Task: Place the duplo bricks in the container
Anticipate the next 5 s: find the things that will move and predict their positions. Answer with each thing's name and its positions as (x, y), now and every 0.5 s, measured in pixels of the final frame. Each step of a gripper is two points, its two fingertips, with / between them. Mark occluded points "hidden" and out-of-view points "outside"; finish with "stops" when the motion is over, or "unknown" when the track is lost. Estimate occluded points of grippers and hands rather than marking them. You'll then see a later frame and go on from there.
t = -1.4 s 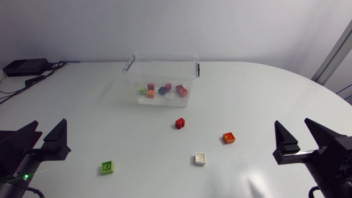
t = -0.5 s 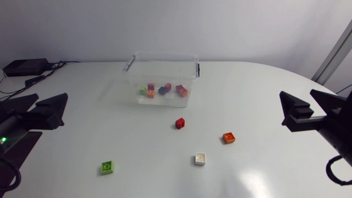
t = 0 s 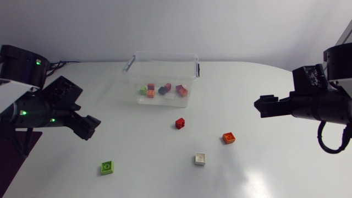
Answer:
lime green duplo brick: (107, 168) (108, 168) (108, 169) (110, 162) (117, 130) (129, 88) (145, 65) (155, 86) (162, 99) stops
orange duplo brick: (229, 138) (229, 138) (229, 138) (229, 138) (229, 138) (229, 136) (225, 120) (210, 91) (196, 71) hidden (166, 97)
robot's left gripper: (81, 111)/(102, 126) (99, 143)/(102, 168) (105, 165)/(102, 187) (110, 167)/(109, 178) (113, 142)/(114, 149) (128, 85)/(133, 90) (144, 59)/(150, 61) (141, 49)/(156, 53) (122, 44)/(142, 54) (147, 98)/(160, 116) (166, 109)/(178, 125)
robot's right gripper: (251, 107)/(277, 105) (240, 123)/(260, 115) (233, 129)/(252, 121) (226, 127)/(244, 119) (223, 140)/(239, 133) (222, 143)/(233, 139) (218, 122)/(224, 119) (205, 92)/(212, 89) (187, 70)/(194, 68) (169, 65)/(182, 60) (190, 61)/(211, 53)

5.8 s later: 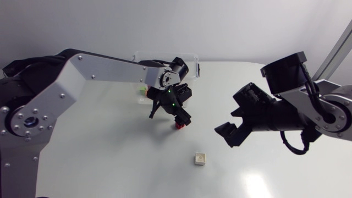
orange duplo brick: hidden hidden hidden hidden hidden hidden hidden (166, 97) (166, 97) (170, 95) (174, 94)
red duplo brick: (180, 124) (180, 124) (181, 125) (181, 125) (181, 125) (175, 118) (167, 109) (153, 78) (142, 53) (141, 73) (143, 97)
white duplo brick: (200, 159) (200, 159) (200, 159) (200, 160) (218, 153) (220, 115) (218, 71) (195, 52) hidden hidden (174, 89)
robot's left gripper: (175, 117)/(184, 127) (177, 128)/(181, 133) (168, 110)/(174, 116) (168, 115)/(183, 126) (173, 121)/(189, 131) (176, 123)/(182, 127) (167, 119)/(172, 122) (149, 77)/(155, 79) (138, 53)/(145, 55) (141, 44)/(148, 45) (142, 42)/(158, 46)
robot's right gripper: (214, 135)/(231, 118) (204, 171)/(212, 145) (201, 172)/(205, 149) (201, 171)/(202, 160) (220, 163)/(221, 154) (229, 121)/(231, 113) (218, 77)/(223, 72) (190, 59)/(196, 55) (174, 62)/(185, 57) (183, 57)/(201, 49) (209, 64)/(231, 55)

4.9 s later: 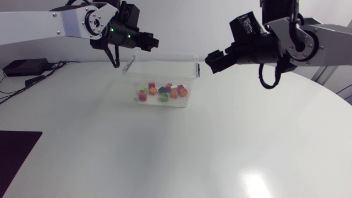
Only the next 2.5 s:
robot's left gripper: (145, 45)/(155, 47) (107, 29)/(131, 34) (68, 39)/(98, 47) (28, 68)/(64, 73) (32, 100)/(66, 103) (46, 123)/(77, 125)
robot's right gripper: (204, 64)/(225, 54) (231, 57)/(258, 49) (270, 66)/(302, 60) (294, 83)/(332, 78) (285, 109)/(320, 106) (274, 124)/(304, 124)

